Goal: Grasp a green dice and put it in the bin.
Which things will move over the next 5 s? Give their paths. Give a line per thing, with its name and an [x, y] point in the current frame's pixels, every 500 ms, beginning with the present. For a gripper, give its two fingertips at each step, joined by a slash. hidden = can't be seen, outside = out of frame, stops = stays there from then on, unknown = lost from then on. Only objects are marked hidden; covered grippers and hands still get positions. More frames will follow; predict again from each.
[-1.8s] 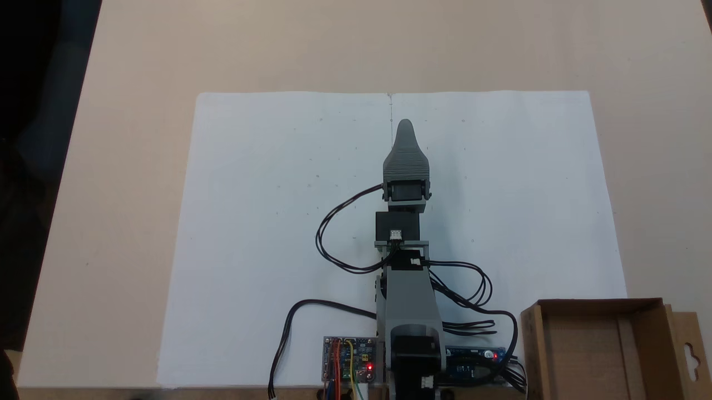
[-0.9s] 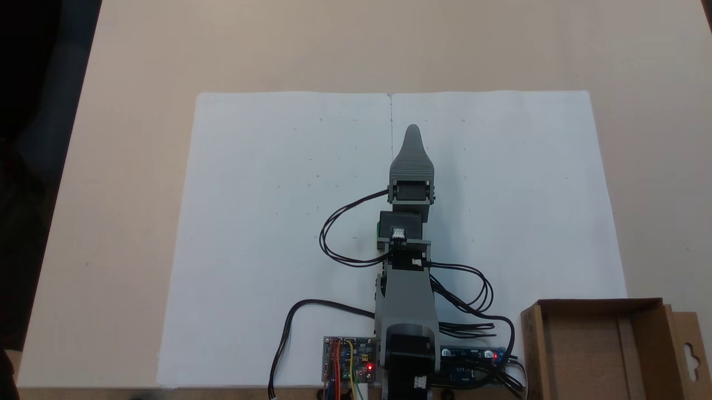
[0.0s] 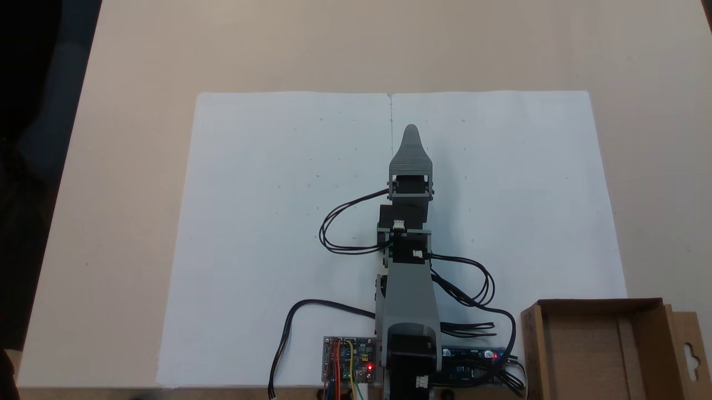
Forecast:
gray robot gripper: [412, 127]/[412, 134] [416, 111]/[416, 121] [408, 124]/[408, 140] [394, 163]/[395, 202] [400, 188]/[400, 232] [399, 209]/[400, 254] [398, 216]/[400, 261] [398, 220]/[399, 264] [397, 216]/[399, 260] [392, 216]/[395, 260] [390, 216]/[393, 258]

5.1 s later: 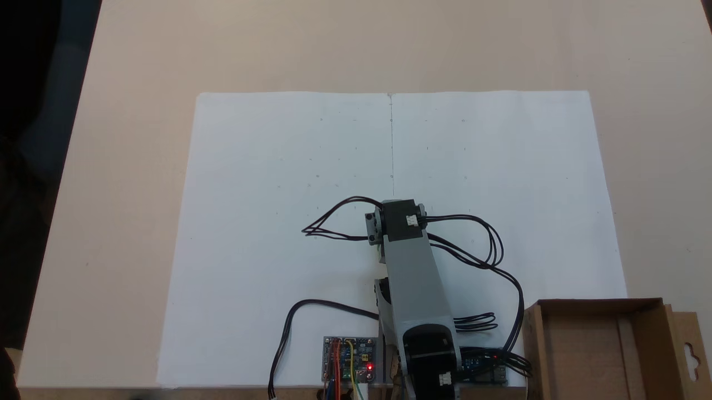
gray robot gripper: [389, 216]/[393, 258] [389, 216]/[393, 257] [389, 211]/[393, 252] [389, 212]/[393, 252] [389, 212]/[393, 252] [389, 218]/[392, 252] [388, 224]/[392, 252] [389, 226]/[392, 251] [389, 227]/[392, 251] [398, 215]/[399, 239] [441, 159]/[436, 181]

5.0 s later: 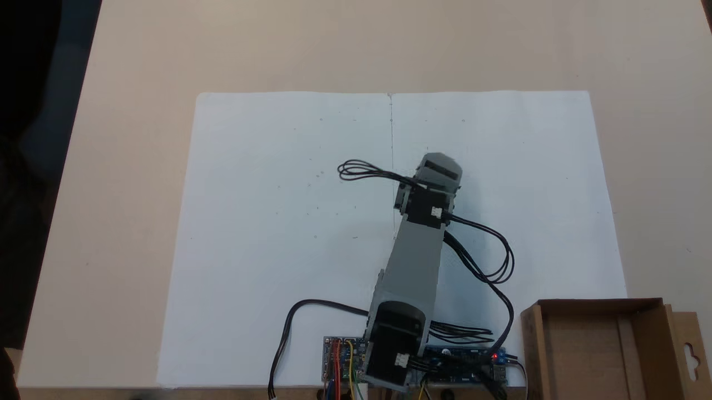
green dice: hidden [601, 178] [650, 321] [625, 357] [612, 382] [610, 393] stops
gray robot gripper: [441, 159]/[436, 181] [617, 170]/[593, 184] [665, 326]/[636, 321] [661, 338]/[617, 331] [669, 270]/[622, 274] [629, 181]/[593, 200] [506, 142]/[490, 170] [408, 125]/[408, 155] [405, 148]/[406, 167] [408, 135]/[409, 151] [411, 125]/[411, 137]

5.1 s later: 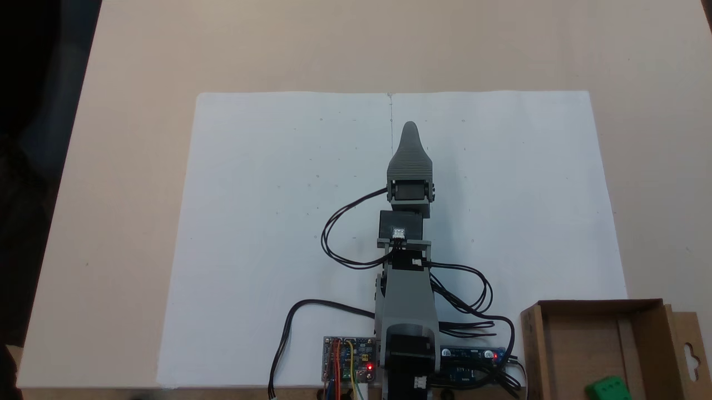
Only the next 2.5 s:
gray robot gripper: [411, 123]/[412, 136] [402, 121]/[407, 130] [385, 122]/[393, 131] [396, 121]/[403, 131] [401, 121]/[408, 131] [407, 121]/[415, 131]

